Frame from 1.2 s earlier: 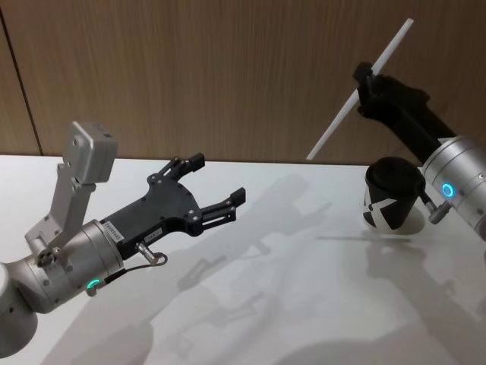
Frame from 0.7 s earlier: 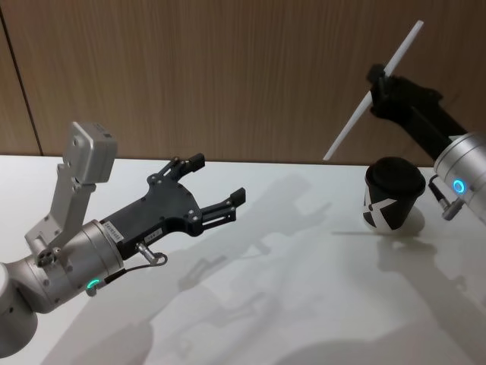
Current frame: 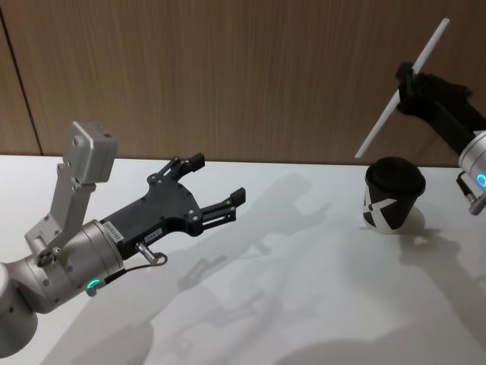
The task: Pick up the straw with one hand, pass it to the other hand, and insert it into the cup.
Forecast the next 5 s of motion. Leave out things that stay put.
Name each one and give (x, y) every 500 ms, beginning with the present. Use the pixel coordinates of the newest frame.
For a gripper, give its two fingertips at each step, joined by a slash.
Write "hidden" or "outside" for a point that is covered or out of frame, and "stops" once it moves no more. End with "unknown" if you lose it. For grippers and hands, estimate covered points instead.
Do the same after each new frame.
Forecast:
white straw: (402, 88) (421, 93) (435, 100) (439, 106) (437, 113) (429, 123) (420, 136) (415, 170) stops
robot's left gripper: (204, 157)/(243, 192) (204, 157)/(243, 192) (204, 157)/(243, 192) (204, 157)/(243, 192) (204, 157)/(243, 192) (204, 157)/(243, 192) (204, 157)/(243, 192) (204, 157)/(243, 192) (204, 157)/(243, 192) (203, 155)/(243, 188) (195, 131)/(236, 158)
robot's right gripper: (403, 67)/(405, 67) (421, 73)/(423, 73) (435, 80)/(437, 80) (441, 86)/(443, 86) (436, 94)/(438, 94) (430, 101)/(432, 101) (418, 105)/(431, 103) (404, 107)/(440, 103) (398, 109)/(446, 103) (397, 110)/(445, 104) (390, 112)/(441, 102)

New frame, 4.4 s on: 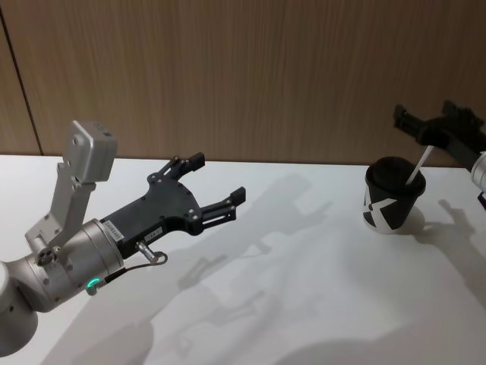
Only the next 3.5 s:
robot's left gripper: (204, 156)/(243, 190) (196, 137)/(237, 166) (202, 117)/(243, 144) (226, 107)/(265, 141) (231, 95)/(272, 131) (239, 101)/(278, 138) (242, 105)/(281, 142) (243, 106)/(281, 144)
robot's right gripper: (398, 109)/(446, 104) (392, 111)/(442, 102) (380, 124)/(432, 109) (366, 136)/(417, 119) (354, 144)/(405, 125) (350, 143)/(401, 123) stops

